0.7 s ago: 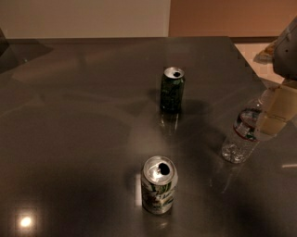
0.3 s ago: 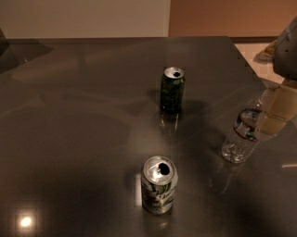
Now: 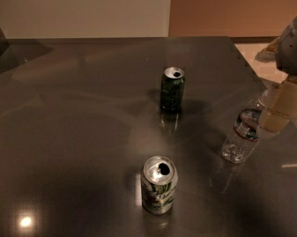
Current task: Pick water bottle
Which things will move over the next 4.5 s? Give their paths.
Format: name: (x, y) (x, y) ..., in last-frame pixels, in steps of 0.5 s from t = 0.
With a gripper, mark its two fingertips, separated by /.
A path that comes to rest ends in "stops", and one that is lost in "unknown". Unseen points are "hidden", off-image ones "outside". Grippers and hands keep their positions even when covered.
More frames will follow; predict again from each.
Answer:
clear plastic water bottle: (250, 128) (250, 128) (250, 128) (250, 128) (250, 128) (249, 126) (249, 125) (250, 120) (248, 106) (243, 90)
robot gripper: (260, 135)/(256, 58) (266, 140)/(258, 63) (268, 145)/(259, 69) (269, 150)/(259, 74) (270, 155)/(260, 80) (263, 145)/(256, 87) (255, 135)/(251, 95) (252, 125)/(249, 97) (250, 110)/(247, 81) (248, 91)/(245, 63)

